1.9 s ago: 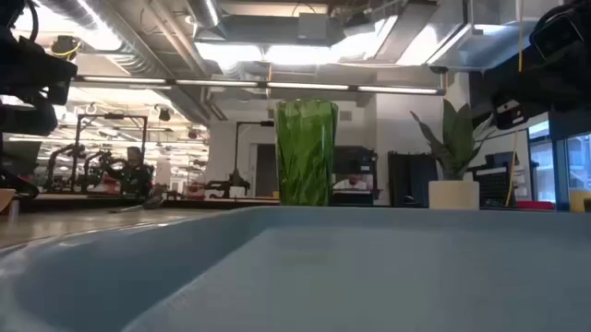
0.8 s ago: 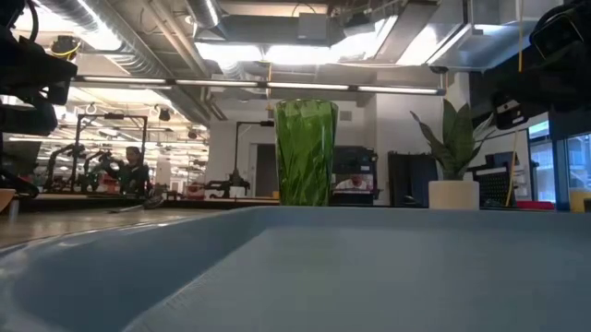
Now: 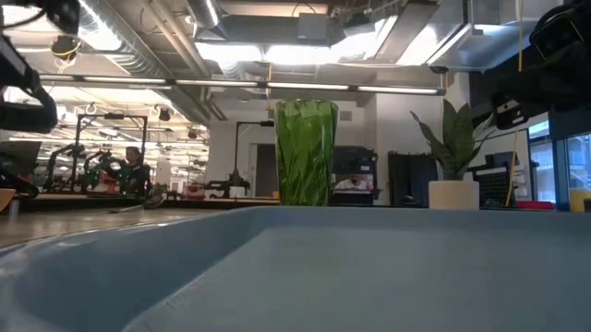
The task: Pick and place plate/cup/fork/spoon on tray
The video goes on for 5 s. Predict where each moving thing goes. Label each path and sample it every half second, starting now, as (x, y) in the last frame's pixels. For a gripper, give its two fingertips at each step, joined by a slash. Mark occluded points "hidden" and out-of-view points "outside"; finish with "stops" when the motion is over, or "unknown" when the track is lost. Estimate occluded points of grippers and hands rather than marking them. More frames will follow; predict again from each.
robot's left gripper: outside outside outside outside outside outside (45, 30)/(42, 25) (29, 73)/(8, 61) (156, 60)/(145, 56) (259, 56)/(254, 55) (294, 76)/(287, 75)

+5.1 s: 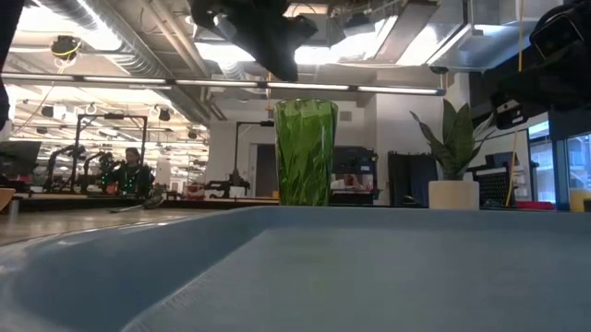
green faceted cup: (306, 158) (306, 158) (311, 158) (312, 147) (315, 79) (307, 74) (316, 136) (323, 138) stops
robot's left gripper: (295, 82)/(288, 80) (292, 92)/(286, 91) (301, 109)/(296, 109) (299, 120)/(298, 120) (297, 32)/(297, 31) outside (294, 70)/(294, 70) (311, 77)/(306, 74) (314, 78)/(308, 76) (314, 54)/(308, 52) outside

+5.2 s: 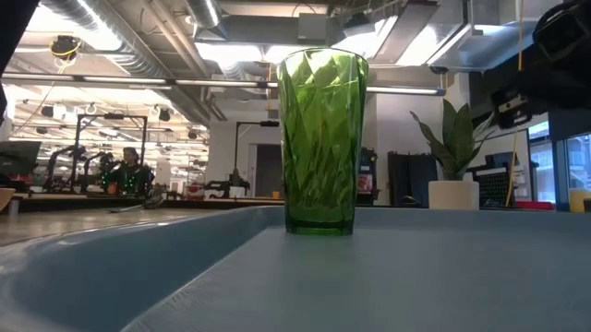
green faceted cup: (321, 141) (321, 141) (321, 141) (321, 141) (321, 141) (320, 141) (313, 143) (306, 148) (306, 148) (303, 150) (299, 152)
blue plastic tray: (342, 271) (342, 271) (342, 271) (342, 271) (342, 271) (342, 271) (345, 269) (360, 265) (360, 265) (368, 260) (373, 252)
robot's right gripper: (515, 74)/(511, 77) (535, 43)/(531, 46) (571, 86)/(567, 90) (569, 170)/(568, 173) (487, 214)/(486, 215) (442, 226)/(442, 226) (403, 213)/(404, 213) (380, 202)/(380, 202) (416, 205)/(416, 205) (408, 218)/(408, 218) (388, 220)/(389, 219)

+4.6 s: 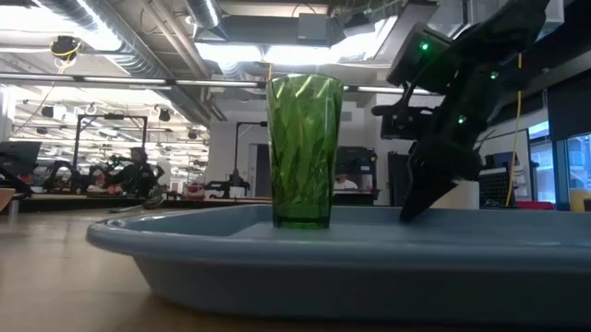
green faceted cup: (303, 150) (298, 152) (294, 155) stops
blue plastic tray: (369, 258) (374, 251) (379, 243) (381, 239) stops
robot's right gripper: (404, 221)/(404, 220) (386, 218)/(386, 217) (370, 191)/(371, 191) (397, 32)/(396, 34) (414, 2)/(413, 4) (414, 1)/(413, 4) (414, 1)/(412, 4) outside stops

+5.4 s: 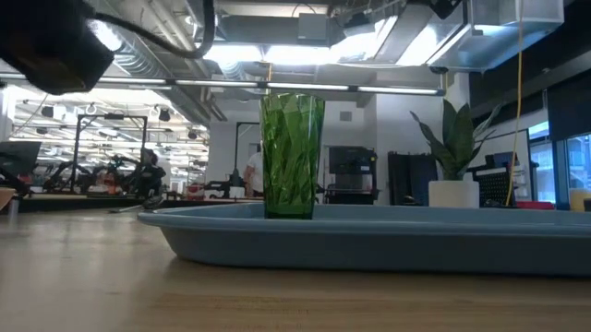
orange plate: (4, 199) (11, 206) (62, 121) (137, 70) (249, 70) (362, 70) (454, 100) (469, 132) (469, 161) (469, 194) (469, 208)
robot's left gripper: outside outside outside outside outside outside (384, 45)/(383, 45) (395, 105)/(395, 105) (407, 159)/(407, 159) (427, 159)/(425, 158) (453, 42)/(453, 38)
robot's right gripper: outside/(406, 1) outside/(405, 1) outside outside outside outside outside outside outside outside outside

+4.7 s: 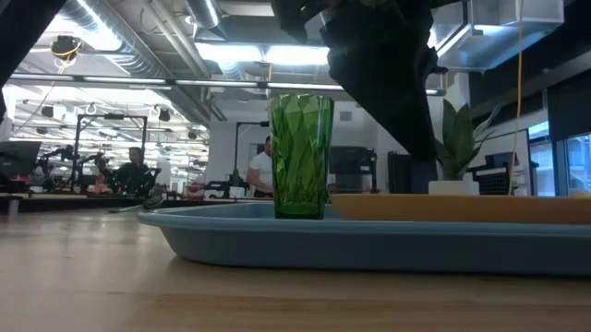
robot's left gripper: (430, 158)/(428, 157) outside outside (209, 28)/(209, 28) (167, 55)/(167, 55) (142, 100)/(143, 100) (139, 129)/(143, 131) (130, 147)/(135, 149) stops
robot's right gripper: outside outside outside (583, 38)/(581, 40) (562, 43)/(561, 45) outside outside (474, 45)/(474, 47) outside outside outside

